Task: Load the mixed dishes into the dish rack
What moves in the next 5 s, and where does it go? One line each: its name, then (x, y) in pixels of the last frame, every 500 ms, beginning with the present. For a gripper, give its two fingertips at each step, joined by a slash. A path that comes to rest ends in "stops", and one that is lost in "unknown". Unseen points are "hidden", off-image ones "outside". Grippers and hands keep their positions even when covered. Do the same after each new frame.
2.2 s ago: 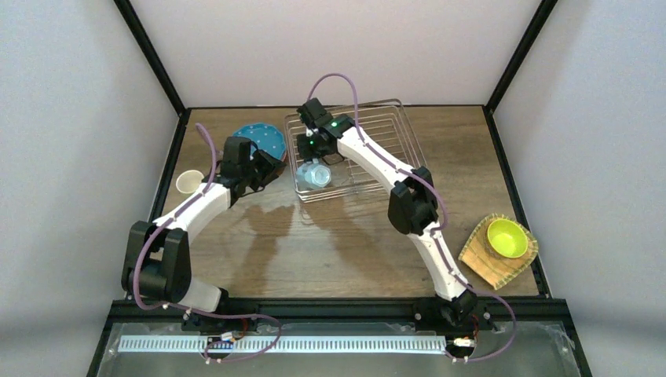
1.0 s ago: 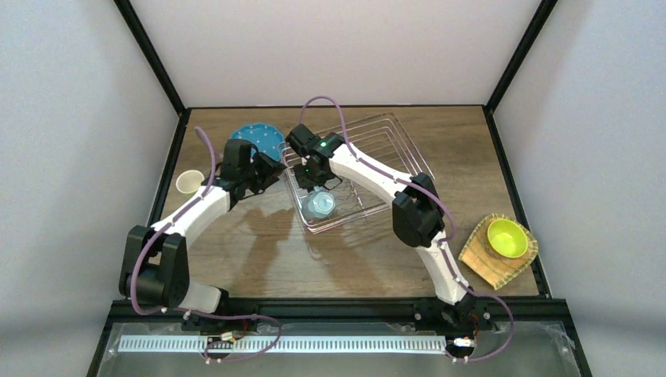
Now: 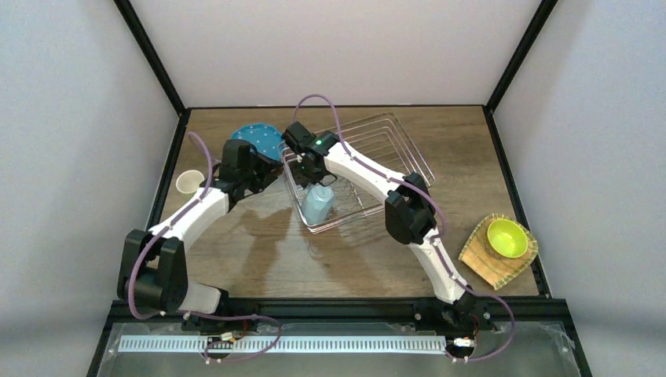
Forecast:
left gripper: (283, 165)/(277, 176) (279, 162)/(273, 175) (265, 165)/(260, 181) (246, 185)/(242, 200) (225, 195)/(220, 209) (202, 194)/(195, 206) (189, 193)/(180, 204) (190, 192)/(181, 202) (192, 191)/(185, 201) (194, 190)/(188, 199) (194, 188)/(191, 196)
right gripper: (303, 187)/(311, 185) (299, 176)/(309, 177) (301, 160)/(311, 162) (313, 161)/(321, 164) (319, 167)/(327, 171) (319, 169)/(328, 173) (318, 170)/(326, 174) (315, 170)/(323, 174) (315, 169)/(323, 173) (315, 167)/(322, 171) (313, 161)/(321, 166)

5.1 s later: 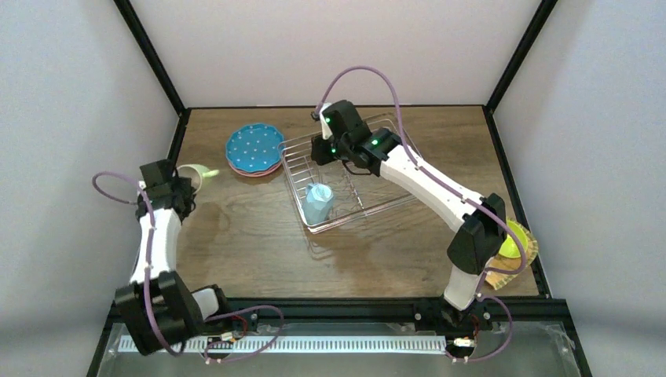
pale green mug: (194, 178) (216, 145) (254, 137) (257, 137) (259, 136) (258, 136) (259, 136) (260, 133) (262, 130) (265, 128) (274, 122)
left gripper: (195, 187)/(191, 195) (212, 154)/(218, 158) (242, 145)/(248, 150) (245, 144)/(250, 150) (246, 144)/(251, 150) (244, 144)/(249, 150) (243, 143)/(249, 150) (244, 141)/(250, 149) (244, 137)/(251, 149) (244, 136)/(253, 150) (253, 136)/(259, 146)
right gripper: (313, 160)/(321, 165) (279, 152)/(281, 156) (268, 156)/(271, 160) (268, 157)/(270, 162) (267, 158)/(270, 163) (266, 157)/(271, 164) (266, 153)/(272, 158) (267, 150)/(273, 155) (267, 152)/(273, 156) (270, 150)/(276, 154) (278, 142)/(283, 147)

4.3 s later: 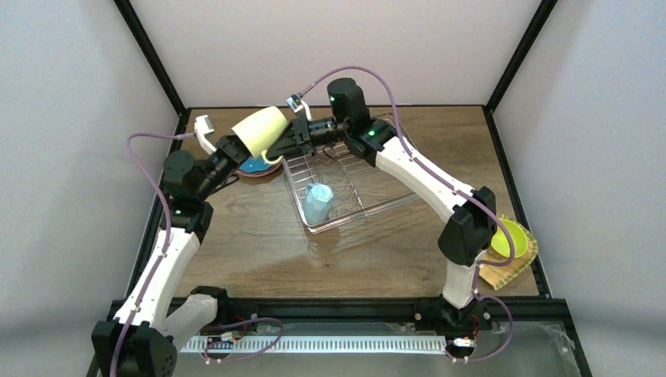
pale green mug: (261, 130) (270, 124) (279, 118) (287, 122) (295, 142) (299, 153) (300, 160) stops
left gripper: (240, 136)/(251, 152) (249, 136)/(256, 148) (258, 136)/(262, 144) (264, 139)/(266, 144) (265, 145)/(266, 151) (265, 148)/(267, 153) (266, 149)/(267, 154) (266, 150)/(267, 155) (265, 151)/(266, 156) (264, 152)/(265, 157) (262, 161)/(259, 173)
right gripper: (266, 153)/(273, 157) (275, 145)/(280, 150) (283, 138)/(287, 143) (292, 140)/(295, 145) (300, 157)/(305, 161) (303, 167)/(309, 171) (303, 172)/(309, 175) (302, 170)/(309, 172) (300, 162)/(308, 165) (299, 154)/(308, 157) (328, 148)/(336, 151)

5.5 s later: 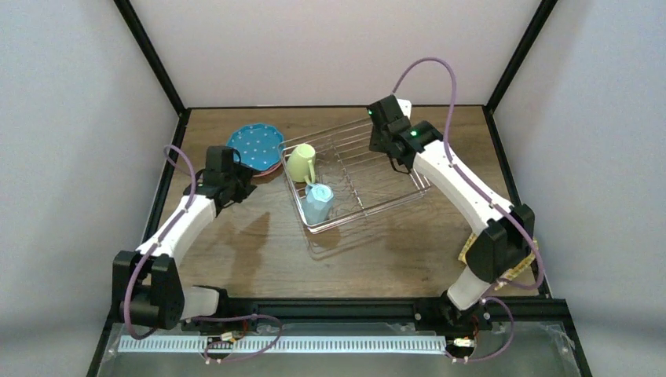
right gripper: (370, 148)/(379, 152) (403, 177)/(411, 184) (436, 192)/(445, 201) (448, 193)/(457, 202) (453, 195)/(463, 204) (467, 200)/(477, 209) (478, 206)/(487, 214) (480, 214)/(489, 222) (480, 219)/(488, 226) stops

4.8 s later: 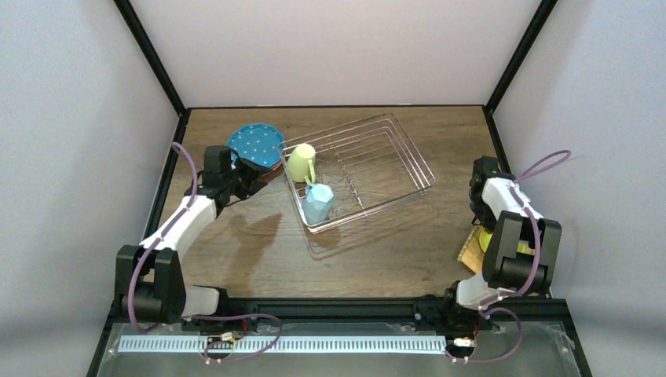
yellow-green bowl: (498, 241) (495, 240) (494, 230) (465, 198) (439, 203) (414, 218) (388, 235) (374, 241) (371, 243) stops
left gripper: (273, 170)/(267, 183) (271, 167)/(266, 181) (270, 166)/(265, 181) (270, 166)/(265, 180) (270, 163)/(263, 178) (272, 160)/(265, 175) (274, 157)/(268, 171) stops
right gripper: (480, 224)/(487, 229) (480, 224)/(486, 229) (478, 216)/(484, 220) (444, 186)/(451, 192) (418, 196)/(425, 199) (392, 215)/(399, 217) (365, 237)/(373, 237) (351, 244)/(358, 243) (348, 247)/(356, 246) (341, 248)/(351, 246) (335, 239)/(346, 237)

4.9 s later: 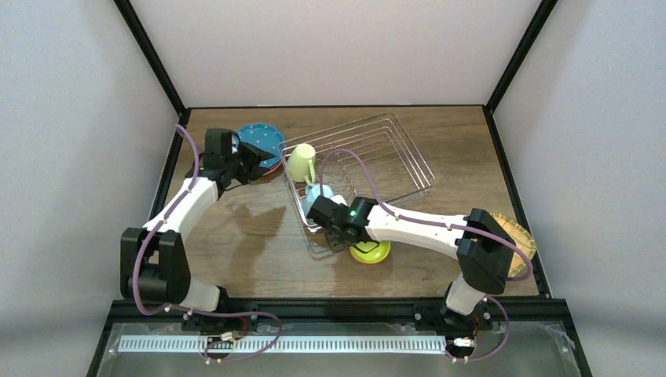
left gripper: (276, 155)/(268, 169) (262, 153)/(255, 167) (248, 151)/(241, 165) (234, 149)/(227, 162) (232, 141)/(225, 157) (234, 140)/(228, 157) (258, 135)/(252, 150) (262, 139)/(255, 153) (264, 139)/(257, 154) stops
right gripper: (334, 248)/(346, 246) (338, 203)/(348, 203) (342, 159)/(351, 160) (346, 115)/(354, 118) (344, 121)/(352, 124) (352, 123)/(361, 126) (380, 132)/(389, 136) (391, 126)/(401, 130) stops

